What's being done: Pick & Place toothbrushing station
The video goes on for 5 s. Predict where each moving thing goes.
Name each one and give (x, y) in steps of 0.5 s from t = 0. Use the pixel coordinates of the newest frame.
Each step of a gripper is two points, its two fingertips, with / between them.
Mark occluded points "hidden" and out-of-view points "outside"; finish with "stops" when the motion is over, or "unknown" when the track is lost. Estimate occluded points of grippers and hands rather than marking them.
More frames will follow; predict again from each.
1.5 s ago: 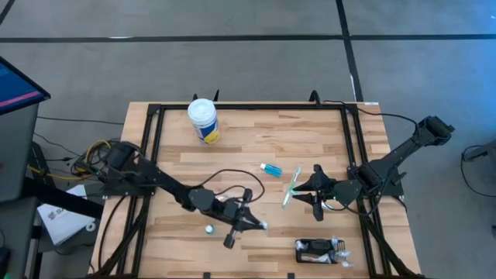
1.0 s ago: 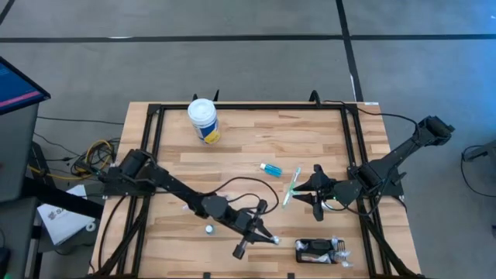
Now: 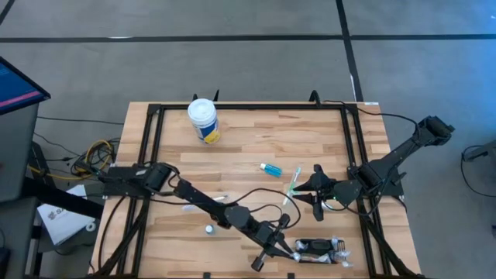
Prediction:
wrapped green toothbrush: (295, 255) (300, 255) (304, 256) stops
robot's left gripper: (298, 259)/(298, 259) (308, 256)/(308, 256) (310, 260)/(310, 260) (310, 261)/(310, 261) (309, 259)/(309, 259) (309, 258)/(309, 258) (309, 257)/(309, 257) (308, 256)/(308, 256) (308, 256)/(308, 256) (309, 253)/(307, 258) (310, 249)/(306, 257)

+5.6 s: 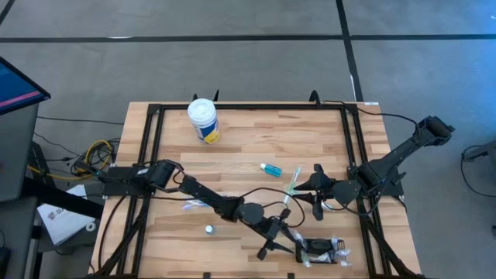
wrapped blue toothbrush: (207, 204) (207, 204) (207, 204) (207, 204) (207, 204) (207, 204) (207, 204) (207, 204) (206, 203) (203, 201) (202, 195)
robot's left gripper: (299, 244)/(295, 252) (278, 232)/(275, 239) (253, 215)/(251, 221) (230, 205)/(229, 211) (211, 203)/(211, 209) (198, 203)/(198, 209) (190, 200)/(190, 205) (186, 198)/(186, 204) (184, 197)/(185, 203) (180, 196)/(180, 202) (179, 199)/(179, 199)

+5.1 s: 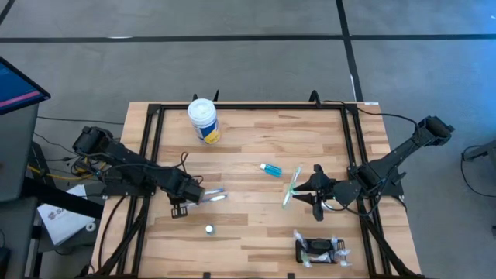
wrapped blue toothbrush: (201, 193) (212, 194) (226, 189) (240, 185) (245, 184) (246, 184) (246, 184) (246, 184) (246, 185) (246, 188) (246, 195)
robot's left gripper: (178, 199)/(178, 199) (186, 198)/(186, 198) (202, 203)/(202, 203) (221, 202)/(221, 202) (226, 203)/(226, 203) stops
robot's right gripper: (293, 196)/(293, 190) (292, 195)/(293, 189) (288, 190)/(289, 184) (275, 197)/(275, 190) (261, 193)/(261, 187) (255, 195)/(254, 188) (249, 199)/(248, 192) (247, 201)/(245, 191) (237, 204)/(234, 195) (234, 201)/(232, 194) (235, 200)/(235, 199)

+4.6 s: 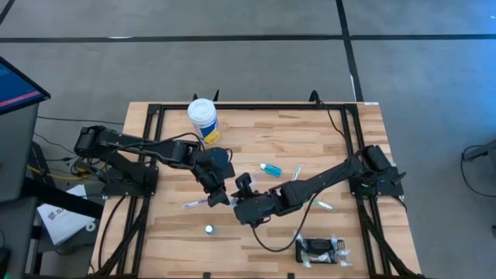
wrapped blue toothbrush: (246, 189) (246, 196) (251, 201) (264, 209) (285, 214) (306, 214) (325, 219) (339, 225) (348, 232) (351, 236) (349, 236)
robot's left gripper: (228, 204)/(228, 204) (228, 205)/(228, 205) (230, 198)/(230, 199) (231, 194)/(231, 195) (234, 193)/(234, 193) stops
robot's right gripper: (234, 200)/(232, 195) (235, 199)/(235, 199) (239, 202)/(239, 202) (254, 207)/(254, 207) (274, 208)/(274, 208) (295, 210)/(295, 209) (318, 215)/(318, 214) (334, 223)/(334, 223) (344, 231)/(344, 231) (346, 235)/(346, 234) (343, 232)/(343, 232)

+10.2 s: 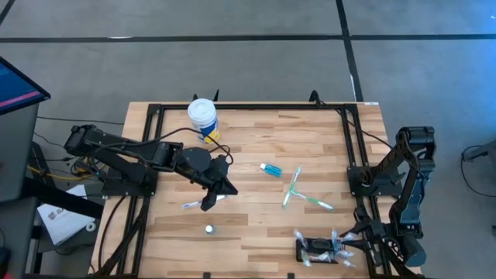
robot's right gripper: (337, 239)/(336, 234) (340, 240)/(337, 230) (344, 238)/(341, 229) (346, 230)/(343, 222) (332, 215)/(331, 210) (317, 207)/(316, 203) (310, 204)/(310, 200) (305, 200)/(306, 197) (304, 203)/(305, 199) (301, 203)/(302, 199) (306, 200)/(307, 196)

